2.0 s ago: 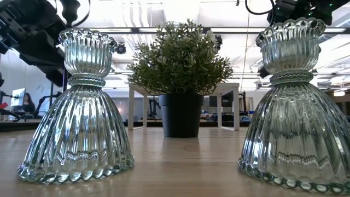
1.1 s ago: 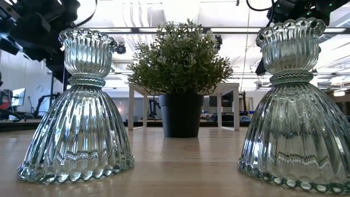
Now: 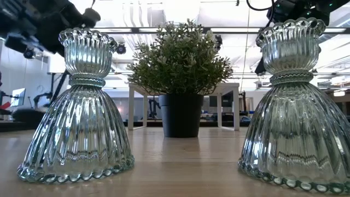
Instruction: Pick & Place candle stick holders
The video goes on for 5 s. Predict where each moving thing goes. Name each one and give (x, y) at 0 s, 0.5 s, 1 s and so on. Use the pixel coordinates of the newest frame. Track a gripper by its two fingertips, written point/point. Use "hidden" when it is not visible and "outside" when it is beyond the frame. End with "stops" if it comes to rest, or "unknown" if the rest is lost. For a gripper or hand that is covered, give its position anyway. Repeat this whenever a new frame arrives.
tall black candlestick holder: (59, 68) (104, 37) (140, 36) hidden hidden hidden hidden hidden hidden hidden hidden
robot's left gripper: (86, 33)/(86, 33) (116, 8)/(116, 8) (144, 15)/(144, 15) (159, 41)/(159, 41) (168, 47)/(168, 47) (168, 48)/(168, 48) (167, 49)/(167, 49) (167, 50)/(167, 50) (166, 52)/(167, 51) (154, 56)/(156, 55) (124, 55)/(126, 54)
robot's right gripper: (255, 72)/(255, 72) (251, 69)/(251, 69) (247, 64)/(247, 64) stops

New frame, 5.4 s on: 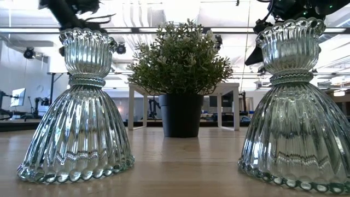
robot's left gripper: (96, 65)/(101, 63) (85, 82)/(91, 80) (83, 98)/(89, 96) (81, 104)/(87, 102) (80, 110)/(86, 108) (67, 115)/(74, 114) (69, 112)/(82, 110) (70, 105)/(83, 105) (73, 106)/(88, 106) (76, 109)/(90, 110) (77, 109)/(92, 109)
robot's right gripper: (245, 64)/(245, 64) (245, 63)/(245, 63) (244, 63)/(244, 63) (243, 61)/(243, 61) (243, 61)/(243, 61) (242, 60)/(242, 60) (241, 59)/(241, 59) (241, 57)/(241, 57) stops

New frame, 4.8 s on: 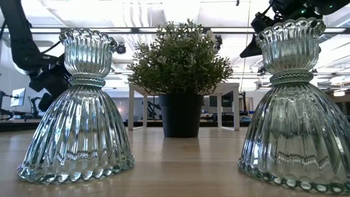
amber glass candle holder: hidden hidden hidden hidden hidden (102, 99) (111, 82) (131, 62) hidden hidden hidden
robot's left gripper: (78, 110)/(92, 110) (76, 108)/(89, 109) (82, 107)/(87, 107) (84, 107)/(90, 107) (96, 105)/(100, 105) (107, 92)/(110, 92) (110, 72)/(113, 72) (129, 51)/(132, 50) (145, 62)/(148, 61) (149, 71)/(151, 70) (150, 72)/(152, 71)

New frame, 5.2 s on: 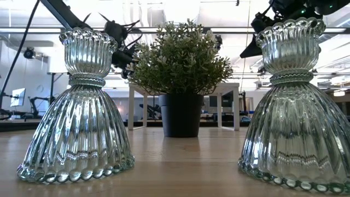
robot's left gripper: (150, 73)/(152, 72) (149, 73)/(152, 72) (149, 73)/(152, 71) (147, 73)/(153, 70) (143, 61)/(150, 57) (123, 51)/(127, 45) (104, 37)/(104, 25) (103, 34)/(101, 21) (103, 34)/(101, 21) (103, 38)/(102, 25) (103, 38)/(102, 25)
robot's right gripper: (240, 56)/(240, 56) (240, 56)/(240, 56) (240, 56)/(240, 56) (240, 56)/(240, 56) (240, 56)/(240, 56) (240, 56)/(240, 56) (238, 52)/(238, 52) (237, 49)/(237, 49) (234, 38)/(234, 38) (233, 36)/(233, 36) (233, 36)/(233, 36)

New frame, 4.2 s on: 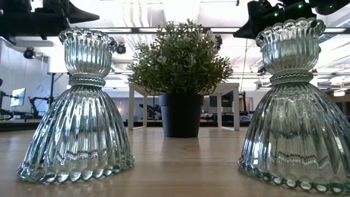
robot's left gripper: (103, 37)/(102, 24) (103, 38)/(102, 25) (103, 38)/(102, 25) (103, 38)/(102, 25) (103, 39)/(102, 26) (104, 39)/(102, 25) (99, 30)/(92, 16) (105, 33)/(100, 24) (109, 28)/(102, 17) (111, 30)/(107, 21) (113, 28)/(111, 20)
robot's right gripper: (233, 36)/(233, 36) (233, 36)/(233, 36) (233, 36)/(233, 36) (233, 36)/(233, 36) (233, 36)/(233, 36) (233, 35)/(233, 36) (232, 31)/(233, 34) outside outside outside outside/(281, 4)

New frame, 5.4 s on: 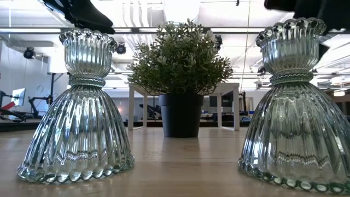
clear ribbed glass candle holder: (297, 108) (297, 108) (282, 108) (272, 108) (269, 108) (269, 108) (267, 102) (272, 84) (278, 46) (240, 4) (212, 19)
robot's right gripper: (322, 32)/(294, 66) outside/(302, 97) outside/(328, 114) (343, 84)/(275, 114) (302, 61)/(245, 94) (287, 62)/(225, 100) (255, 65)/(215, 94) (237, 72)/(217, 87) (274, 22)/(259, 36) outside (207, 12)/(207, 17)

